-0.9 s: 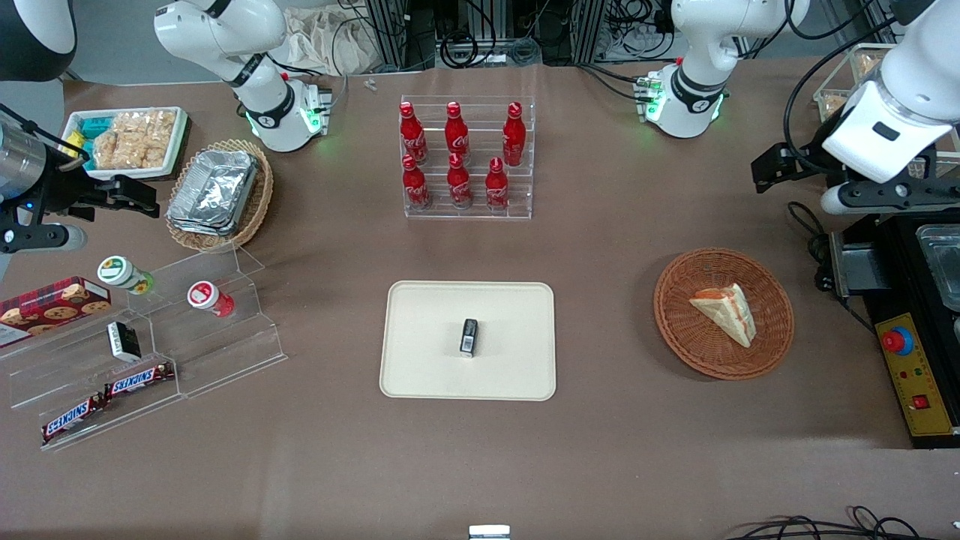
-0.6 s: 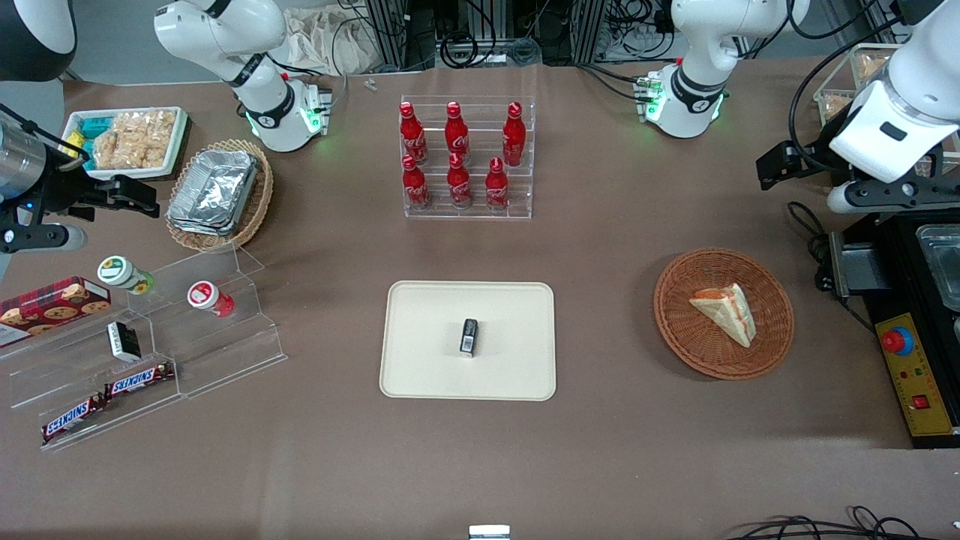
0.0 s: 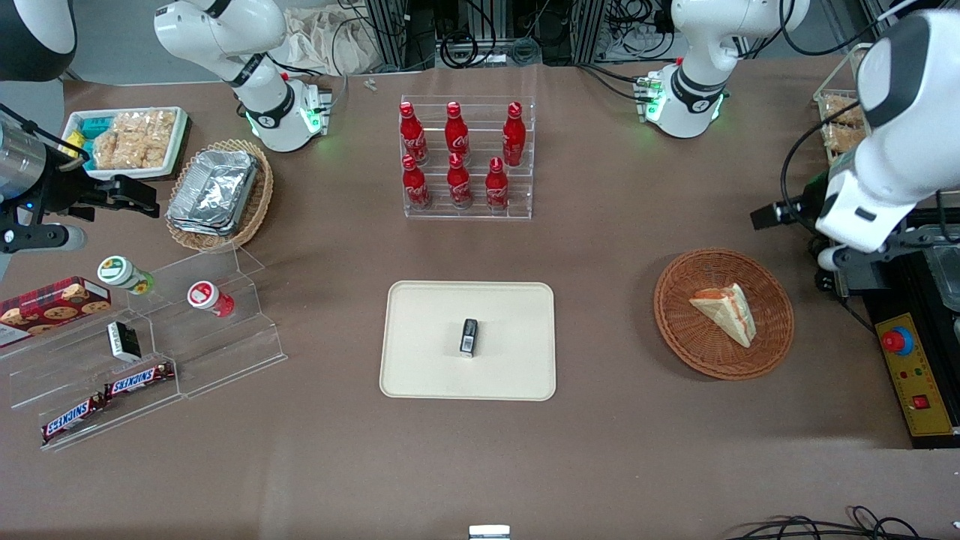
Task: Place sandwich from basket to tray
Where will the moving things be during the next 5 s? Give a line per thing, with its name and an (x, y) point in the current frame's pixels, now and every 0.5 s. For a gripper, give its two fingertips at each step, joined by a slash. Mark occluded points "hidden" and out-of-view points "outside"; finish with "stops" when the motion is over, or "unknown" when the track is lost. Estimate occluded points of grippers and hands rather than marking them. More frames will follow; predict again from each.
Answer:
triangular sandwich: (726, 312) (726, 312) (726, 312) (736, 300) (746, 286) (679, 278) (578, 286) (544, 305) (536, 326) stops
gripper: (758, 232)/(811, 218) (726, 284)/(764, 262) (712, 313)/(743, 289) (717, 317)/(735, 302) (741, 298)/(753, 290) (680, 259)/(690, 258) (562, 256)/(571, 258) (536, 295)/(544, 297) (532, 318)/(540, 319) (517, 326)/(549, 330) (533, 314)/(578, 316)

